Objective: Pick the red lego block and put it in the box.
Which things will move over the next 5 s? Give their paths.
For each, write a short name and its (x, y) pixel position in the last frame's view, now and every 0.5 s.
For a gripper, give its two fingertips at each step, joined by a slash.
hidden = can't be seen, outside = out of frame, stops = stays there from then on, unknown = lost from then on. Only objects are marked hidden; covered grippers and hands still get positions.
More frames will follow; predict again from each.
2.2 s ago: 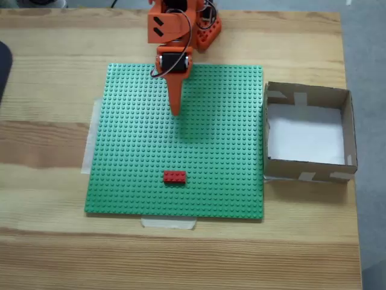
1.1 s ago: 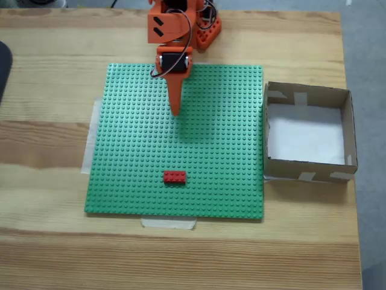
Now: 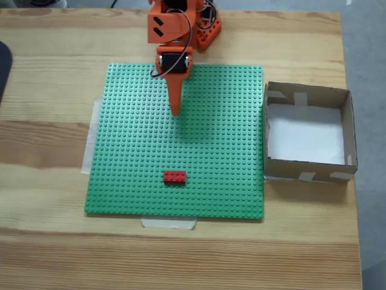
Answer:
orange robot gripper: (176, 115)/(176, 112) (176, 115)/(176, 112) (176, 115)/(176, 112) (176, 115)/(176, 112) (175, 115)/(175, 112) (174, 114)/(174, 111) (174, 113)/(174, 110) (171, 115)/(171, 112) (169, 129)/(169, 125) (167, 145)/(167, 141) (166, 166)/(167, 155)

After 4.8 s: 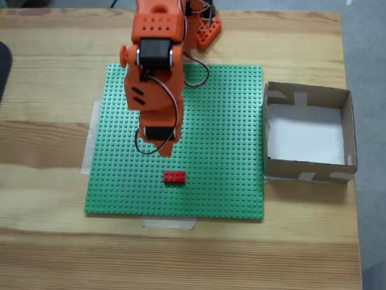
red lego block: (174, 177) (174, 177) (174, 177) (174, 177) (174, 177) (174, 177) (174, 177) (174, 177) (174, 176) (180, 168) (218, 145)
orange robot gripper: (166, 156)/(166, 152) (166, 180)/(168, 159) (170, 191)/(171, 166) (171, 190)/(172, 166) (172, 190)/(173, 167) (172, 190)/(173, 169) (172, 188)/(173, 171) (175, 184)/(175, 172) (175, 183)/(175, 171) (182, 175)/(181, 162) (223, 151)/(219, 140)

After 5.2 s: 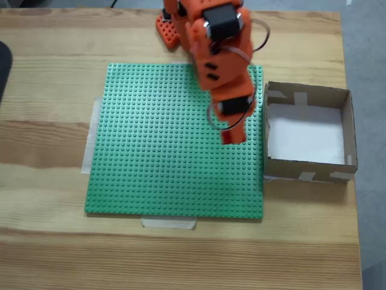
red lego block: (233, 137) (278, 117) (292, 116) (306, 116) (315, 119) (315, 128) (313, 137) stops
orange robot gripper: (239, 142)/(235, 130) (285, 121)/(278, 111) (300, 120)/(292, 111) (315, 119)/(307, 111) (324, 119)/(315, 111) (324, 120)/(313, 110) (314, 113)/(303, 105) (278, 100)/(275, 95) (239, 99)/(237, 95) (203, 99)/(202, 96) (182, 104)/(182, 101)

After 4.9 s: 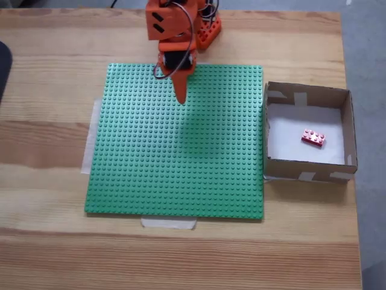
orange robot gripper: (182, 103)/(182, 100) (180, 108)/(180, 105) (181, 108)/(181, 105) (182, 110)/(182, 107) (182, 111)/(182, 108) stops

